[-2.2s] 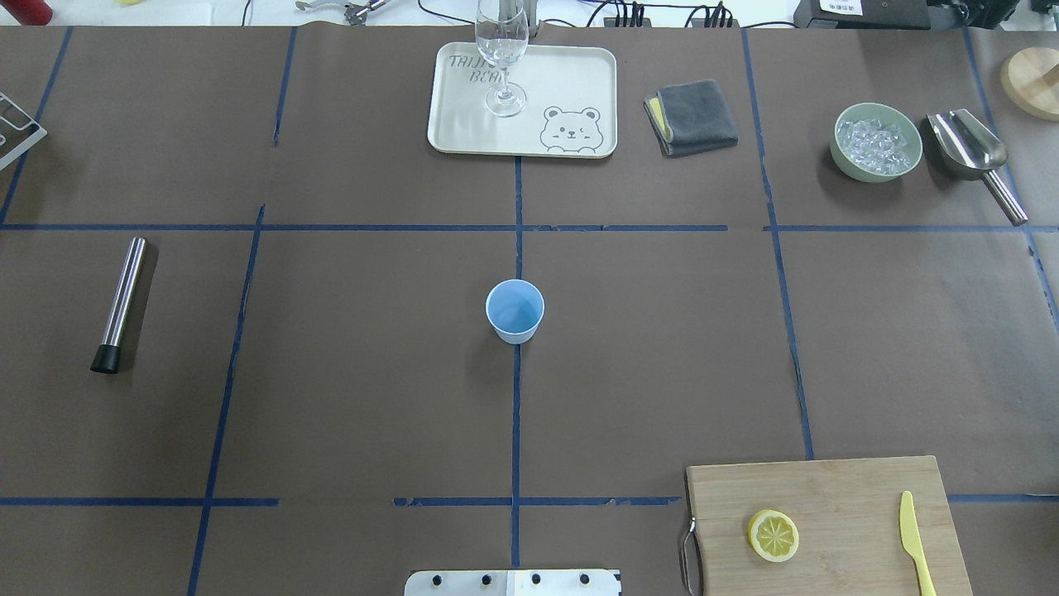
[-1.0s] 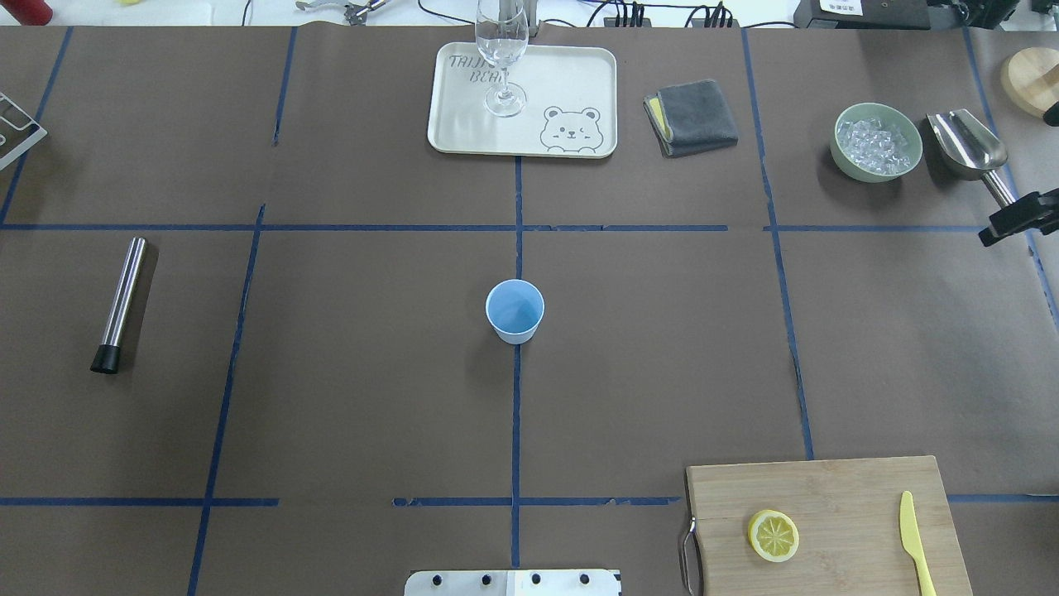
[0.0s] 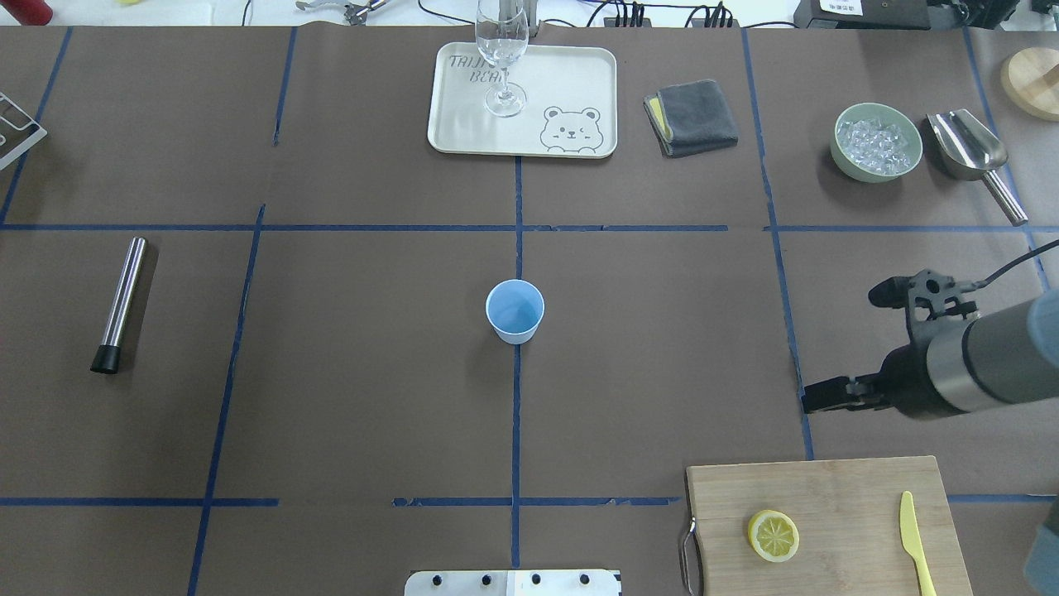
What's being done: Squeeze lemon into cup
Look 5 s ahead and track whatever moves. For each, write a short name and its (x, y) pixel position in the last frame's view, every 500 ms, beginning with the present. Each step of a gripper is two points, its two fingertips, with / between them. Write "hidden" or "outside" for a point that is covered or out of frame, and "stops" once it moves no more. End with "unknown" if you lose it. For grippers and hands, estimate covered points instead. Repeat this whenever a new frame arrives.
lemon slice: (773, 535) (773, 535) (773, 535) (773, 535) (773, 535) (773, 535) (773, 532) (775, 526) (782, 516) (773, 486) (697, 417)
robot's right gripper: (806, 406)/(870, 403) (748, 487)/(814, 480) (744, 518)/(810, 511) (744, 530)/(810, 523) (745, 536)/(811, 529) (740, 541)/(802, 534) (747, 532)/(791, 527) (755, 525)/(790, 522) (762, 519)/(795, 517) (751, 490)/(784, 489) (660, 401)/(695, 404)

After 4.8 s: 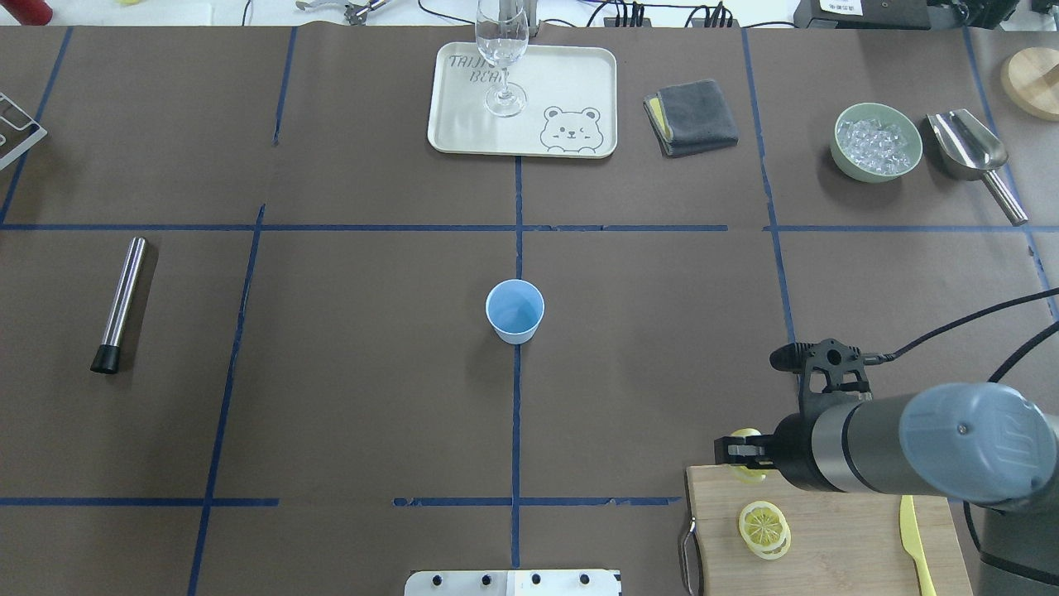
lemon slice: (750, 454) (637, 375) (525, 296) (518, 296) (516, 306) (515, 316) stops
steel muddler with black tip: (119, 305) (119, 305) (119, 305) (119, 305) (119, 305) (119, 305) (119, 305) (119, 305) (119, 305) (120, 304) (146, 289)
robot's left gripper: outside outside outside outside outside outside outside (42, 237)/(94, 249) (101, 270)/(154, 280) (125, 281)/(158, 288) (150, 267)/(166, 271)
robot's right gripper: (715, 450)/(749, 452) (590, 341)/(627, 347) (508, 290)/(544, 298) (501, 290)/(538, 298) (498, 298)/(540, 307) (492, 303)/(550, 315) (534, 289)/(601, 303) (673, 262)/(741, 268) (704, 258)/(771, 261) stops

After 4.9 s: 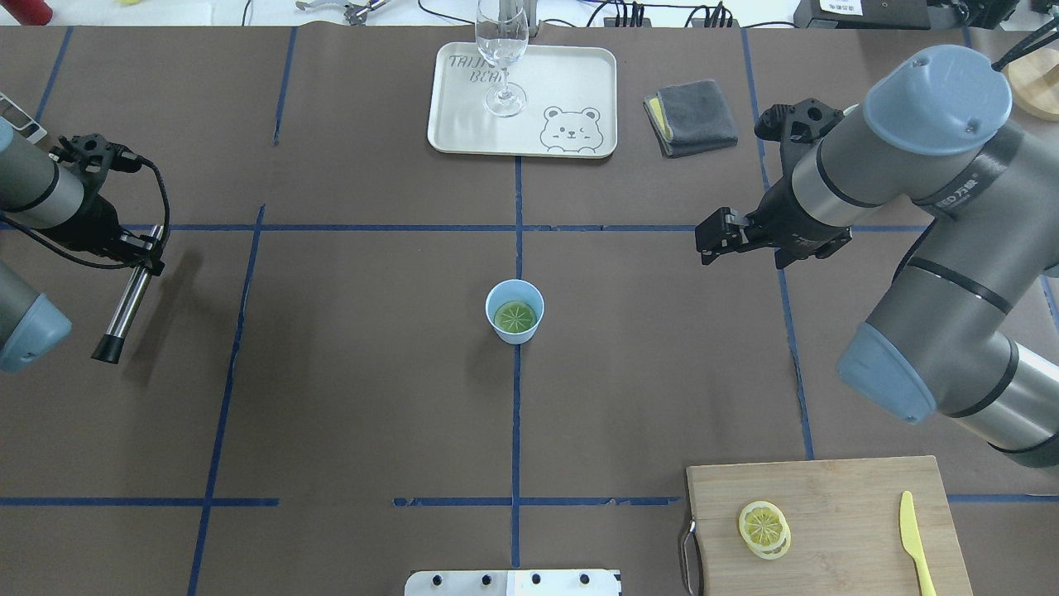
steel muddler with black tip: (131, 295) (219, 265) (313, 235) (418, 203) (523, 172) (523, 199) (519, 230) (514, 259) (512, 272) (513, 278) (519, 265)
robot's left gripper: (147, 270)/(163, 274) (187, 237)/(203, 242) (349, 204)/(364, 214) (483, 173)/(498, 187) (534, 131)/(553, 147) (525, 170)/(544, 184) (517, 201)/(535, 214) (519, 228)/(536, 242) (516, 246)/(532, 260) (516, 255)/(532, 268) (525, 246)/(542, 260)
robot's right gripper: (707, 259)/(774, 262) (709, 259)/(777, 262) (731, 244)/(799, 249) (779, 218)/(848, 225) (818, 196)/(888, 201) (822, 188)/(893, 193) stops

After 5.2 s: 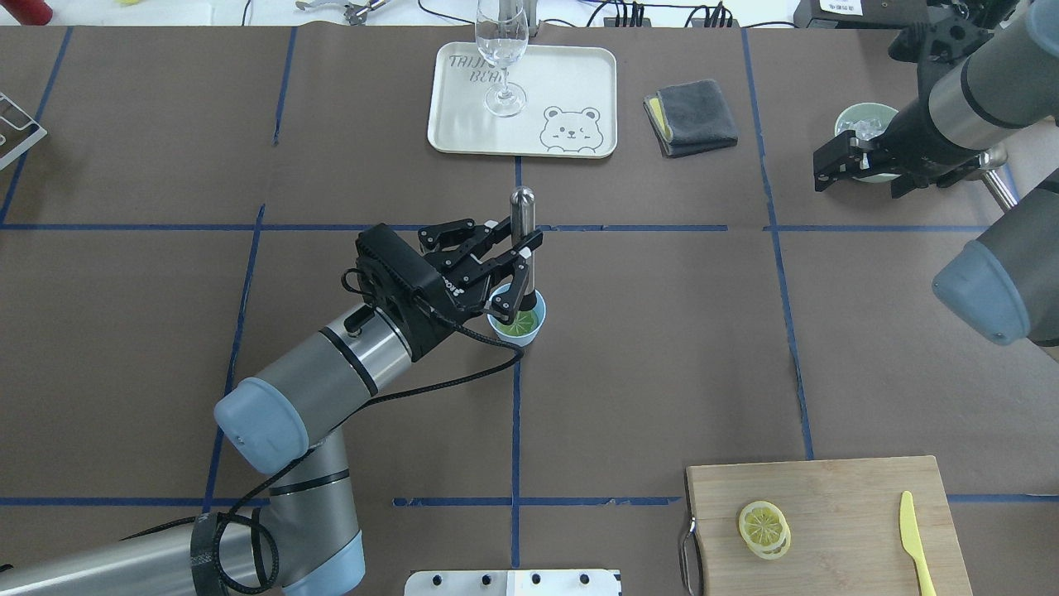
steel muddler with black tip: (523, 252) (456, 192) (388, 133) (281, 164) (172, 231) (120, 277) (114, 289) (122, 303) (129, 317) (134, 328) (136, 332)
robot's left gripper: (526, 220)/(544, 234) (499, 119)/(520, 133) (417, 72)/(436, 83) (270, 142)/(286, 147) (169, 211)/(188, 212) (122, 253)/(142, 254) (117, 261)/(136, 263) (117, 265)/(137, 267) (127, 283)/(147, 284) (142, 308)/(161, 311) (142, 314)/(161, 316)

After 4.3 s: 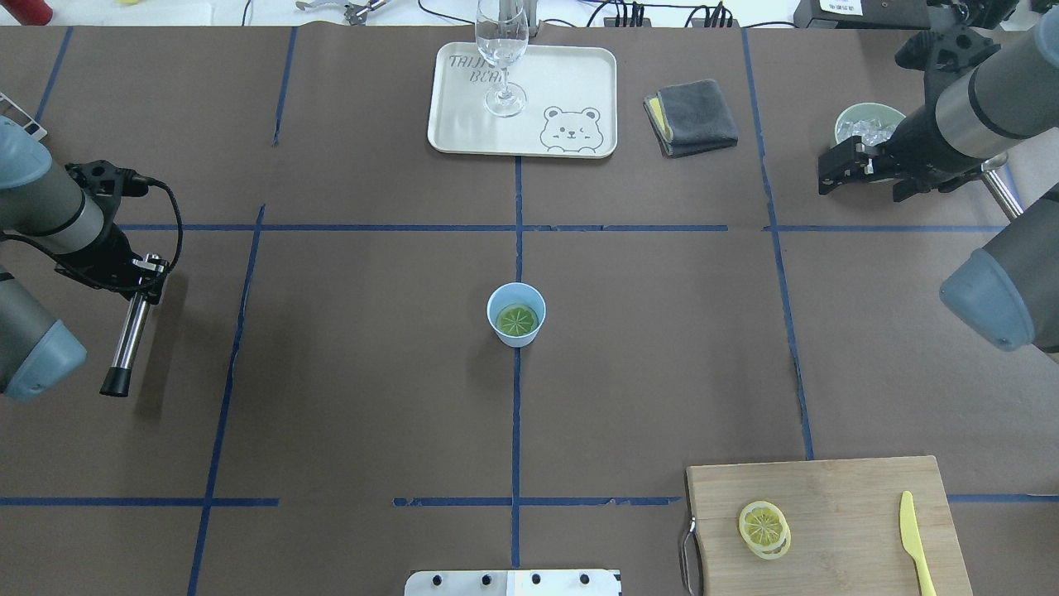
robot's left gripper: (140, 301)/(159, 303) (142, 314)/(161, 316) (129, 309)/(174, 314) (109, 265)/(170, 275) outside/(54, 211) outside outside outside outside outside outside
robot's right gripper: (823, 189)/(892, 195) (825, 190)/(894, 196) (825, 191)/(894, 197) (850, 197)/(920, 202) (952, 205)/(1022, 203) (1052, 184)/outside outside outside (1055, 189)/outside stops

